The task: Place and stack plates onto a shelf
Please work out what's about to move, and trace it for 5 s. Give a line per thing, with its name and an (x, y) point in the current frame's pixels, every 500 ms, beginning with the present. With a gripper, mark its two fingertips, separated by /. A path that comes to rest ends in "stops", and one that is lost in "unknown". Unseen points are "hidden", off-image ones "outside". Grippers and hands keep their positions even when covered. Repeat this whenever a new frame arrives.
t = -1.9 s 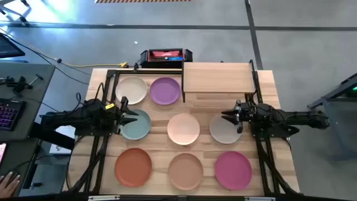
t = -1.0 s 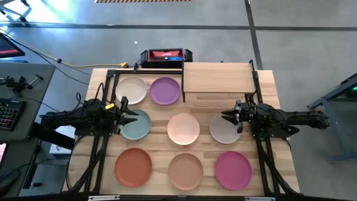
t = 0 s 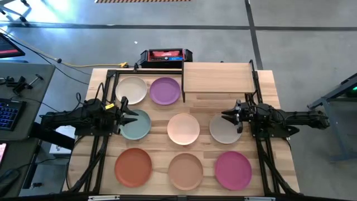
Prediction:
robot's left gripper: (139, 116)/(138, 120) (139, 112)/(138, 116) (138, 107)/(137, 110) (133, 96)/(133, 98) (132, 94)/(131, 96) (131, 93)/(130, 95) (121, 86)/(119, 89) (124, 81)/(123, 83) (135, 79)/(134, 82) (142, 87)/(143, 90) (143, 89)/(143, 91)
robot's right gripper: (221, 116)/(221, 113) (221, 116)/(221, 113) (221, 116)/(221, 113) (221, 116)/(221, 113) (221, 116)/(221, 113) (221, 115)/(221, 113) (232, 104)/(231, 101) (237, 97)/(237, 93) (238, 97)/(237, 91) (223, 106)/(223, 101) (215, 126)/(216, 121)

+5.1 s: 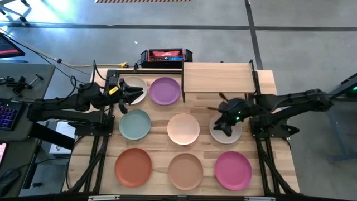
light grey plate: (225, 128) (225, 128) (225, 128) (226, 128) (226, 128) (226, 128) (228, 130) (229, 132) (224, 124) (218, 116) (213, 108)
robot's right gripper: (213, 129)/(215, 125) (210, 135)/(213, 131) (212, 139)/(215, 136) (213, 141)/(216, 138) (213, 139)/(216, 136) (214, 139)/(215, 137) (216, 141)/(216, 141) (217, 143)/(217, 143) (215, 139)/(215, 139) (214, 131)/(214, 131) (217, 118)/(217, 118)

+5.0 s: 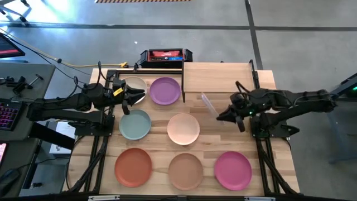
light grey plate: (213, 108) (226, 83) (234, 76) (233, 75) (234, 76) (235, 77) stops
robot's left gripper: (145, 91)/(145, 93) (145, 91)/(145, 93) (145, 91)/(145, 93) (145, 91)/(145, 93) (145, 91)/(145, 93) (145, 91)/(145, 93) (145, 91)/(145, 93) (145, 91)/(145, 93) (145, 91)/(145, 93) (147, 94)/(148, 96) (153, 110)/(154, 111)
robot's right gripper: (217, 118)/(217, 118) (229, 94)/(229, 94) (234, 86)/(234, 86) (227, 87)/(227, 87) (227, 88)/(227, 88) (228, 88)/(228, 88) (228, 86)/(228, 86) (228, 87)/(228, 87) (225, 86)/(227, 83) (220, 81)/(222, 77) (220, 85)/(222, 82)

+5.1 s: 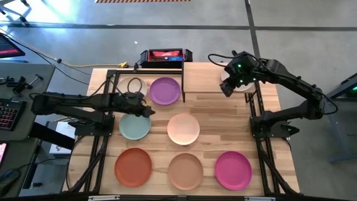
teal plate: (135, 124) (135, 124) (135, 124) (135, 124) (135, 124) (135, 124) (137, 124) (139, 123) (147, 126) (151, 126) (159, 124)
robot's left gripper: (153, 113)/(155, 113) (151, 123)/(154, 124) (150, 127)/(152, 128) (148, 129)/(151, 130) (148, 130)/(150, 131) (149, 131)/(149, 131) (150, 132)/(151, 132) (150, 135)/(150, 135) (150, 137)/(150, 138) (150, 138)/(150, 138) (151, 141)/(151, 141)
robot's right gripper: (221, 86)/(223, 83) (221, 87)/(224, 84) (221, 87)/(224, 84) (221, 86)/(224, 84) (221, 86)/(224, 84) (221, 86)/(224, 84) (221, 86)/(224, 84) (221, 87)/(224, 84) (219, 93)/(220, 89) (217, 98)/(218, 94) (213, 107)/(213, 103)

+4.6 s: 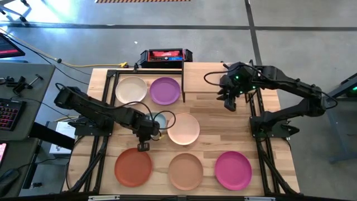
teal plate: (151, 126) (160, 124) (170, 121) (175, 119) (176, 115) (176, 114) (176, 115) (177, 115) (178, 115) (180, 115) (190, 108)
robot's left gripper: (150, 139)/(150, 139) (153, 141)/(153, 141) (161, 135)/(161, 135) (162, 132)/(161, 132) (161, 128)/(161, 128) (162, 127)/(162, 127) (161, 127)/(161, 127) (162, 127)/(162, 127) (164, 122)/(163, 125) stops
robot's right gripper: (217, 99)/(218, 95) (213, 110)/(211, 106) (207, 115)/(205, 110) (195, 123)/(192, 119) (190, 127)/(188, 124) (187, 127)/(186, 124) (188, 125)/(186, 122) (188, 126)/(188, 126) (188, 125)/(188, 125) (190, 124)/(190, 124) (193, 124)/(193, 124)

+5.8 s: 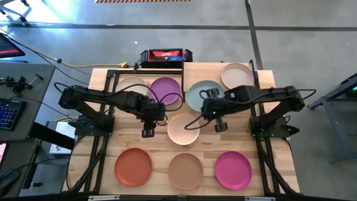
teal plate: (205, 97) (218, 89) (230, 82) (238, 77) stops
robot's right gripper: (208, 111)/(208, 111) (228, 94)/(228, 94) (232, 89)/(232, 89) (230, 90)/(230, 90) (230, 87)/(230, 87) (230, 87)/(230, 87) (229, 88)/(230, 88) (228, 89)/(230, 87) (237, 87)/(239, 85) (243, 91)/(245, 89) (244, 90)/(247, 88)

